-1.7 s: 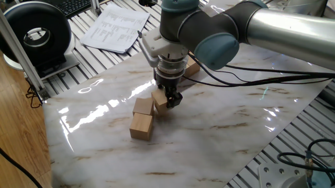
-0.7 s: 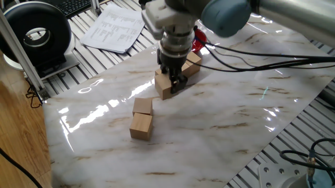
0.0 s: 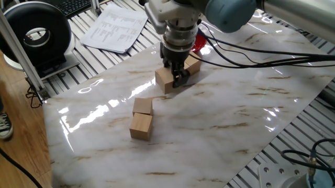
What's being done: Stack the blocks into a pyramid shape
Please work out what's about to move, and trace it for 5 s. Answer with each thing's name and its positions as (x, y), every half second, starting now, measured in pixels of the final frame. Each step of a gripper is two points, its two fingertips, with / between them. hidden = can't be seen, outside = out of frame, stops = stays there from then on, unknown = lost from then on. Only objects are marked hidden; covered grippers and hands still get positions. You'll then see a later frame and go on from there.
wooden cube: (167, 81) (166, 75) (165, 71) (164, 67) (163, 64) (165, 61) (167, 55) (168, 48) (170, 42) (172, 45) (173, 47)
gripper: (171, 81)/(171, 81) (170, 77)/(170, 76) (168, 71)/(168, 71) (166, 68)/(166, 68) (166, 65)/(166, 65) (167, 63)/(167, 63) (169, 54)/(169, 54) (169, 43)/(169, 43) (172, 43)/(172, 43) (174, 46)/(174, 46) (176, 48)/(175, 48)

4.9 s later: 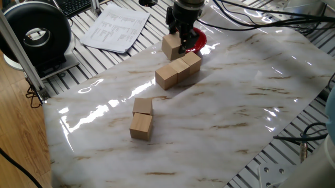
wooden cube: (173, 47) (174, 47) (174, 47) (175, 44) (177, 43) (181, 41) (183, 39) (180, 43) (181, 46) (184, 45) (186, 43)
gripper: (175, 48)/(175, 48) (176, 48)/(176, 48) (176, 48)/(176, 48) (177, 46)/(177, 46) (178, 45)/(178, 45) (182, 43)/(182, 43) (186, 39)/(186, 39) (180, 48)/(180, 48) (185, 45)/(185, 45) (187, 44)/(187, 43) (188, 45)/(188, 45)

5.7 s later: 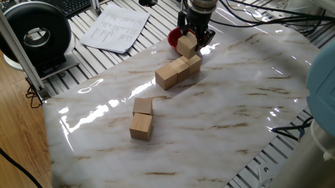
wooden cube: (187, 45) (187, 46) (187, 47) (187, 48) (186, 50) (186, 51) stops
gripper: (189, 47)/(189, 47) (190, 51)/(190, 51) (191, 50)/(191, 50) (189, 50)/(189, 50) (188, 51)/(188, 51) (188, 52)/(188, 52) (187, 53)/(187, 53) stops

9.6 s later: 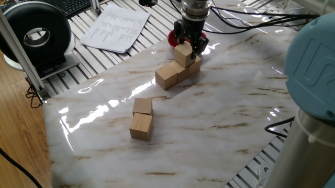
gripper: (188, 57)/(184, 54) (189, 57)/(184, 53) (190, 58)/(184, 54) (192, 59)/(184, 54) (193, 60)/(182, 52) (194, 59)/(182, 51) (196, 58)/(182, 49) (198, 58)/(181, 47) (199, 59)/(182, 48) (198, 60)/(183, 50) (198, 60)/(183, 51)

